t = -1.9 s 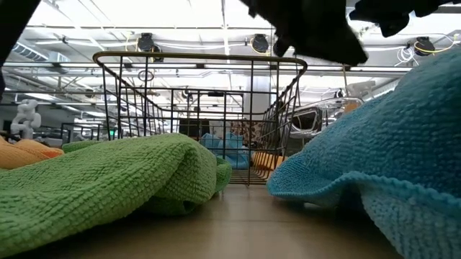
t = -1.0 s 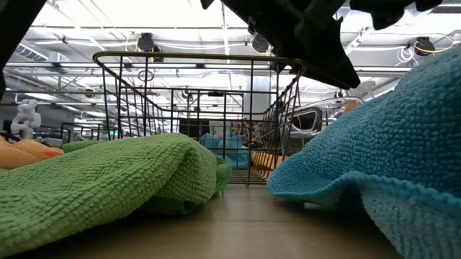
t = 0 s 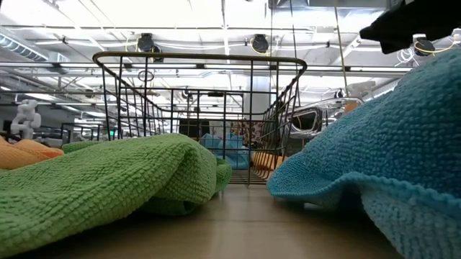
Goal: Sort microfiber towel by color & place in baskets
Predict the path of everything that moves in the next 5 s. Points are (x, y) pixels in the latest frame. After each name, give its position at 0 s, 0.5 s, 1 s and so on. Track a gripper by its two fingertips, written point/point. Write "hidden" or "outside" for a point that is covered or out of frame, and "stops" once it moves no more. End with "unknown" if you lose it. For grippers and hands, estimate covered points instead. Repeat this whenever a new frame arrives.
robot's left gripper: outside outside outside outside (34, 22)/(24, 18) (17, 84)/(8, 82) (20, 118)/(4, 117) (12, 129)/outside (0, 156)/outside outside outside
robot's right gripper: (371, 28)/(361, 34) (386, 16)/(373, 25) (387, 18)/(373, 28) (386, 13)/(372, 23) stops

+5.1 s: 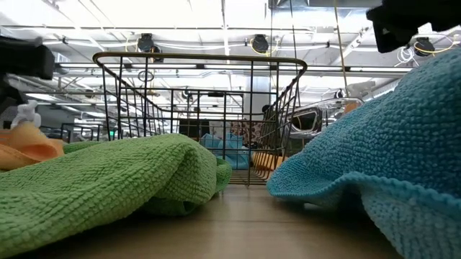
orange microfiber towel: (22, 150) (36, 120) (52, 70) (64, 44) (76, 18) (91, 3) (108, 1) (128, 2) (150, 2) (176, 3) (195, 6)
robot's left gripper: outside (20, 102)/(20, 102) (57, 51)/(57, 51) (75, 43)/(75, 43) outside outside outside outside outside outside outside
robot's right gripper: (381, 4)/(368, 15) outside outside (288, 2)/(285, 10) (253, 22)/(252, 29) outside/(223, 7) outside outside outside outside outside

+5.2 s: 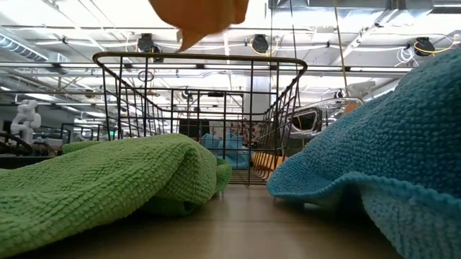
orange microfiber towel: (200, 6) (202, 9) (209, 20) (251, 7) (249, 6) (252, 7) (255, 8) (260, 10) (265, 13) (260, 19) (239, 30)

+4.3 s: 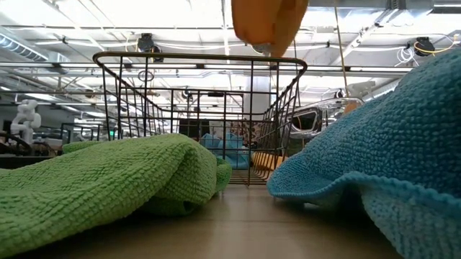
orange microfiber towel: (268, 14) (247, 26) (226, 37) (211, 55) (200, 78) (201, 107) (207, 130) (215, 151) stops
robot's left gripper: outside outside (235, 6)/(236, 5) (209, 43)/(209, 42) (211, 72)/(212, 72) (207, 101)/(208, 101) (204, 110)/(211, 108) (214, 103)/(220, 103) (217, 107)/(224, 107) (224, 103)/(231, 103) (225, 102)/(232, 102)
robot's right gripper: outside outside outside outside/(318, 6) outside/(318, 7) (333, 8)/(324, 18) outside/(330, 5) (350, 10)/(347, 12) (330, 26)/(331, 26) (313, 54)/(315, 54) (298, 93)/(301, 92)

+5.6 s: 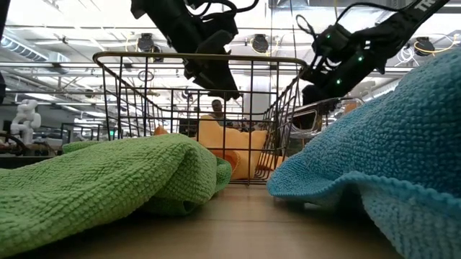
orange microfiber towel: (281, 162) (281, 162) (281, 162) (281, 162) (282, 162) (283, 162) (284, 156) (287, 128) (290, 99) (267, 58) (247, 53)
robot's left gripper: (230, 99)/(237, 98) (235, 94)/(243, 93) (249, 75)/(257, 72) (242, 51)/(248, 45) (221, 41)/(225, 34) (205, 61)/(209, 55) (206, 63)/(209, 57) (217, 56)/(223, 49) (233, 30)/(241, 21) (236, 7)/outside (238, 24)/(244, 9)
robot's right gripper: (291, 124)/(295, 123) (298, 136)/(308, 134) (303, 151)/(313, 146) (309, 156)/(317, 149) (316, 167)/(319, 157) (317, 166)/(317, 161) (312, 161)/(312, 161) (298, 114)/(298, 114) (296, 67)/(296, 67) (276, 23)/(276, 23) (259, 13)/(259, 13)

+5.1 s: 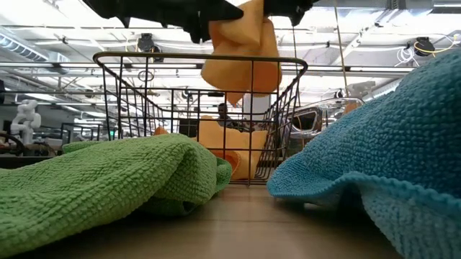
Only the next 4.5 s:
orange microfiber towel: (243, 53) (237, 53) (231, 50) (225, 47) (221, 43) (217, 40) (217, 38) (222, 36) (225, 47) (228, 56)
robot's left gripper: (239, 29)/(242, 15) (241, 23)/(241, 18) (238, 19)/(238, 17) (228, 10)/(228, 9) (224, 3)/(224, 2) (223, 0)/outside outside outside outside (224, 5)/outside
robot's right gripper: (255, 10)/(255, 11) (247, 7)/(247, 7) (256, 24)/(256, 31) (272, 50)/(274, 56) (283, 66)/(283, 71) (273, 32)/(270, 45) outside/(251, 12) (229, 9)/(232, 21) (236, 45)/(236, 45) (238, 61)/(238, 61)

